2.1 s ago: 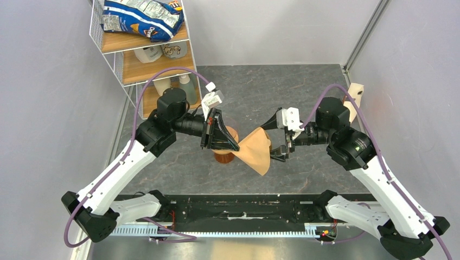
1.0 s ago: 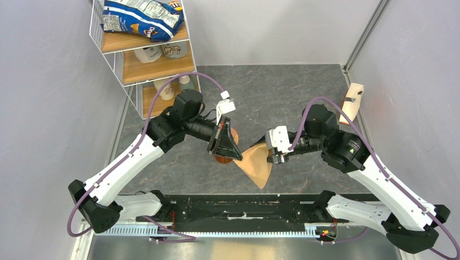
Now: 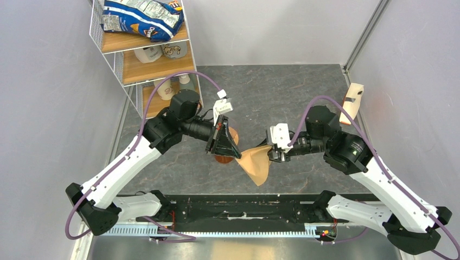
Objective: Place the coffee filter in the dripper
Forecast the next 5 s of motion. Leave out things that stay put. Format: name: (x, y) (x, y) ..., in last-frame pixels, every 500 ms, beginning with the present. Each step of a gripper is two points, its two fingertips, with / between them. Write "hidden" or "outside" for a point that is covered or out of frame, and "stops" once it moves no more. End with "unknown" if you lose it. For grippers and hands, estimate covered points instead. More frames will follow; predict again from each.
brown paper coffee filter: (256, 163) (256, 153) (255, 141) (254, 137) (254, 137) (254, 135) (254, 133) (252, 129) (250, 132) (247, 138) (242, 147)
robot's left gripper: (241, 156)/(241, 156) (241, 148)/(241, 148) (238, 138)/(238, 138) (239, 136)/(239, 136) (240, 135)/(240, 135) (240, 132)/(240, 132) (239, 132)/(239, 132) (235, 130)/(235, 130) (233, 135)/(233, 135) (227, 138)/(227, 138) (223, 143)/(223, 143)
robot's right gripper: (253, 157)/(253, 149) (255, 152)/(261, 125) (260, 137)/(272, 114) (259, 132)/(268, 116) (261, 129)/(268, 116) (263, 126)/(263, 126) (261, 132)/(269, 119) (271, 135)/(277, 122) (275, 135)/(275, 135) (261, 168)/(264, 145) (285, 161)/(287, 149)

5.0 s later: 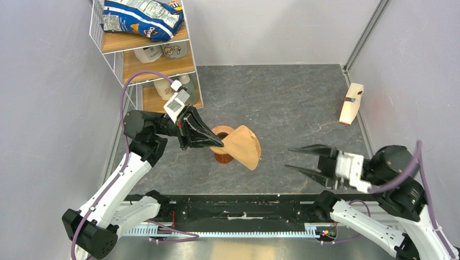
brown paper coffee filter: (242, 147) (242, 147) (244, 144) (245, 144) (247, 143) (250, 140) (252, 139) (250, 142) (251, 139) (252, 136) (252, 135)
robot's left gripper: (224, 143)/(224, 143) (224, 144)/(224, 144) (225, 142)/(225, 142) (226, 142)/(226, 142) (230, 139)/(230, 139) (233, 139)/(233, 139) (235, 138)/(235, 138) (236, 139)/(236, 139) (235, 137)/(235, 137) stops
robot's right gripper: (284, 162)/(286, 147) (274, 149)/(274, 149) (268, 148)/(268, 148) (263, 147)/(263, 147) (255, 145)/(255, 145) (244, 142)/(244, 142) (238, 146)/(238, 146) (236, 148)/(235, 140) (242, 147)/(242, 140) (262, 142)/(264, 132) (265, 138)/(271, 124)

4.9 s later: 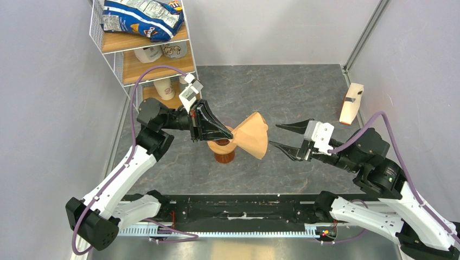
brown paper coffee filter: (252, 135) (251, 136) (249, 141) (250, 144) (255, 119) (250, 117) (246, 114) (242, 110) (238, 102) stops
robot's left gripper: (233, 135)/(233, 135) (232, 136)/(232, 136) (231, 139)/(231, 139) (232, 144)/(232, 144) (220, 114)/(226, 130) (220, 109)/(233, 120) (227, 109)/(239, 117) (231, 97)/(243, 104) (236, 98)/(236, 98) (235, 89)/(235, 89) (224, 92)/(233, 93)
robot's right gripper: (268, 140)/(274, 124) (260, 141)/(266, 126) (255, 149)/(258, 138) (250, 141)/(250, 141) (258, 113)/(258, 113) (254, 112)/(254, 112) (246, 111)/(246, 111) (247, 105)/(247, 105) (244, 104)/(251, 100) (250, 96)/(257, 92) (249, 94)/(249, 94)

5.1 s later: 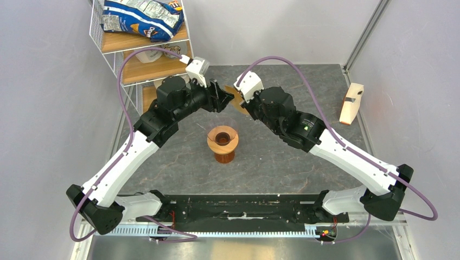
brown paper coffee filter: (238, 100) (239, 106) (239, 107) (239, 105) (235, 99) (231, 95) (229, 95) stops
robot's left gripper: (223, 91)/(234, 95) (225, 94)/(235, 99) (228, 98)/(232, 101) (222, 93)/(235, 97) (219, 92)/(232, 95) (218, 91)/(231, 94) (215, 90)/(226, 91) (221, 91)/(221, 91) (223, 92)/(223, 92) stops
robot's right gripper: (247, 97)/(247, 97) (247, 101)/(247, 101) (246, 99)/(246, 99) (248, 98)/(248, 98) (245, 98)/(245, 98) (239, 96)/(239, 96) (236, 99)/(236, 99) (239, 97)/(240, 97) (236, 96)/(242, 95) (241, 96)/(241, 96) (242, 97)/(242, 97)

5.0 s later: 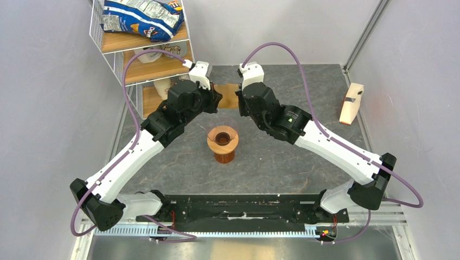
brown paper coffee filter: (227, 96) (225, 105) (221, 121) (220, 123) (222, 129) (223, 130) (222, 132) (222, 134) stops
robot's left gripper: (221, 95)/(221, 95) (223, 103)/(223, 103) (221, 115)/(221, 115) (220, 119)/(220, 119) (220, 124)/(223, 124) (210, 118)/(220, 120) (187, 100)/(197, 99) (169, 102)/(177, 96) (167, 105)/(174, 99) stops
robot's right gripper: (242, 97)/(242, 97) (233, 103)/(242, 98) (228, 127)/(241, 111) (228, 131)/(241, 115) (226, 135)/(237, 118) (231, 124)/(239, 111) (224, 122)/(225, 121) (222, 133)/(223, 131) (223, 139)/(223, 137) (223, 140)/(223, 139) (223, 141)/(223, 141)

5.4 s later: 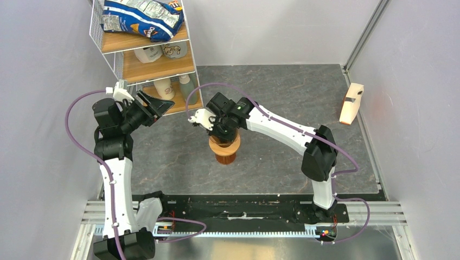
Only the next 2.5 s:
robot's left gripper: (166, 108)/(173, 102) (167, 109)/(173, 103) (167, 109)/(173, 103) (164, 109)/(173, 103) (171, 98)/(186, 99) (174, 125)/(190, 127)
robot's right gripper: (223, 141)/(223, 141) (223, 139)/(223, 139) (222, 131)/(222, 131) (231, 110)/(231, 110) (287, 103)/(287, 103) (292, 124)/(309, 122)

